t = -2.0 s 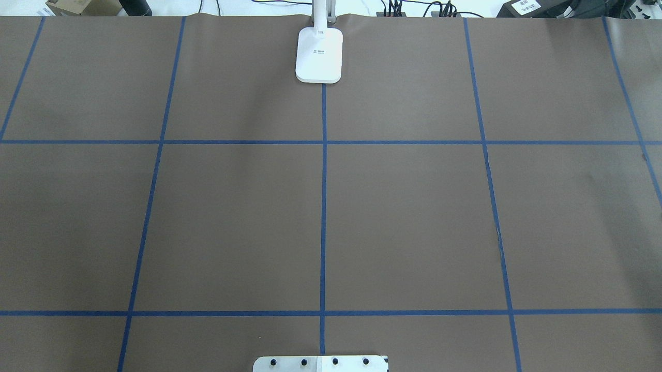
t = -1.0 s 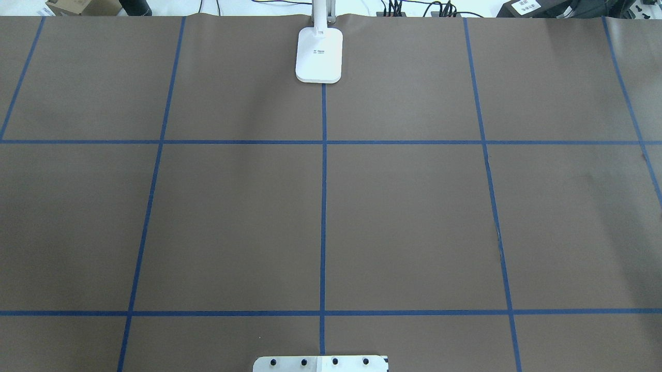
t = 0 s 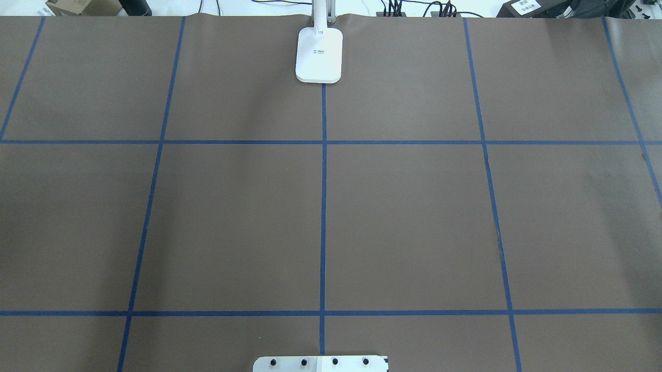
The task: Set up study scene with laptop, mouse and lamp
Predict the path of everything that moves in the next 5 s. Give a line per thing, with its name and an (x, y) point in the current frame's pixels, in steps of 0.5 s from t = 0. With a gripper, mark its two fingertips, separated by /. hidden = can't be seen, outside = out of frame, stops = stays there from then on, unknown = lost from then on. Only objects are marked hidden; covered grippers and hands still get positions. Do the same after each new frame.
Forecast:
grey open laptop: hidden hidden (8, 212) (40, 198) (84, 182) (149, 212) (194, 214) (206, 208) (217, 202) (228, 195) (220, 185)
robot's left gripper: outside outside outside outside (13, 96)/(15, 94) (121, 140)/(122, 138) (168, 148)/(169, 146) (180, 149)/(181, 147) (197, 137)/(198, 135) (213, 124)/(213, 122) (210, 111)/(210, 110)

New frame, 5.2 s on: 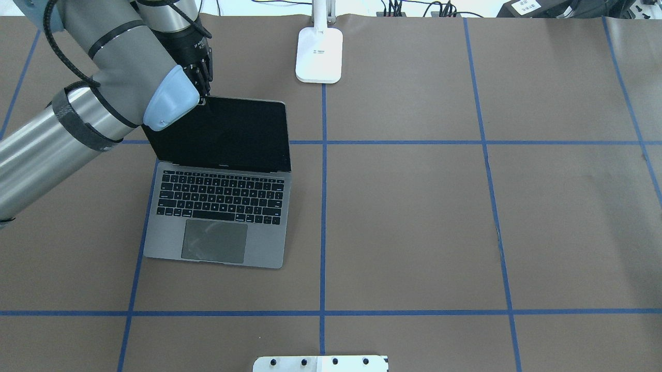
robot's left gripper: (207, 110)/(208, 108) (203, 108)/(204, 106) (204, 106)/(205, 104) (205, 106)/(205, 105) (206, 106)/(206, 104) (209, 106)/(209, 104) (207, 111)/(209, 102) (204, 118)/(209, 85) (192, 112)/(202, 75) (150, 96)/(173, 59) (116, 98)/(156, 68)

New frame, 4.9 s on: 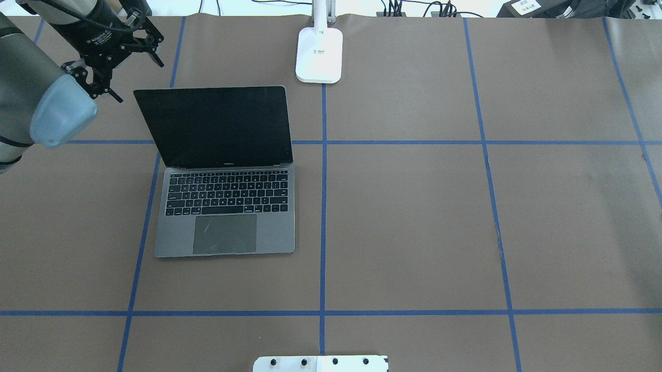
robot's left gripper: (120, 97)/(158, 66) (98, 92)/(145, 73) (84, 100)/(133, 83) (64, 111)/(116, 100) (51, 117)/(104, 108) stops

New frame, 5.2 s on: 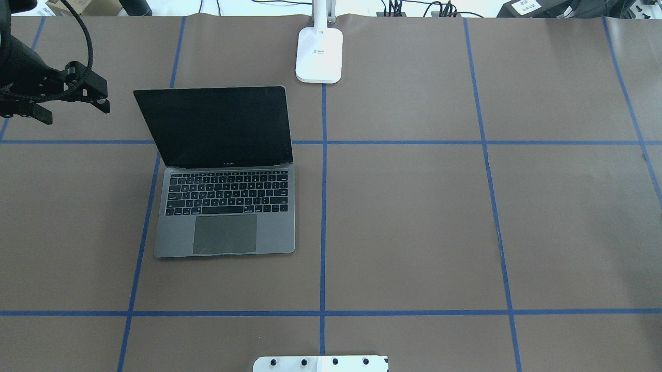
black mouse pad: hidden hidden (656, 267) (624, 236) (554, 226) (502, 232) (474, 225) (447, 217) (420, 209) (404, 208) (390, 209)
robot's left gripper: (53, 118)/(106, 108) (50, 119)/(103, 111) (25, 141)/(78, 138) outside/(37, 177) outside/(23, 191) outside/(23, 191) outside/(23, 192) outside/(24, 191) outside/(29, 189) stops
robot's right gripper: outside outside outside (639, 196)/(639, 196) (557, 188)/(557, 188) (506, 199)/(506, 199) (472, 204)/(473, 204) (432, 191)/(432, 191) (410, 180)/(411, 180) (389, 176)/(389, 176) (373, 178)/(374, 178)

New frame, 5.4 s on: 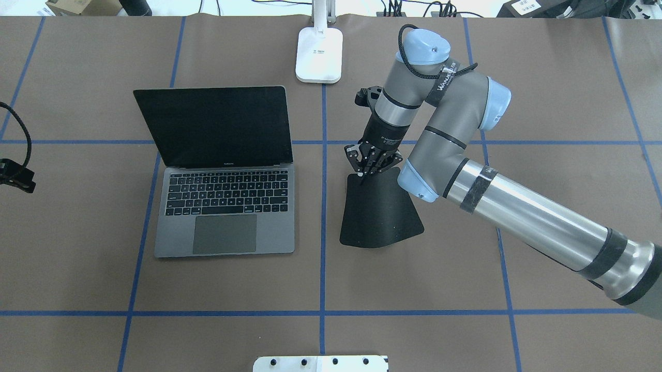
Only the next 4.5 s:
black mouse pad: (380, 210) (373, 213) (369, 216) (367, 217) (365, 217) (366, 212) stops
robot's left gripper: outside/(31, 187) outside/(31, 187) outside/(31, 187) outside/(31, 187) outside/(31, 188) outside/(31, 188) outside/(32, 188) outside/(28, 190) outside outside
robot's right gripper: (361, 182)/(362, 182) (354, 188)/(354, 188) (349, 187)/(350, 187) (346, 187)/(346, 187) (338, 187)/(347, 187) (328, 172)/(360, 173) (319, 146)/(354, 148) (320, 126)/(357, 130) (355, 116)/(394, 123) (391, 123)/(431, 131)

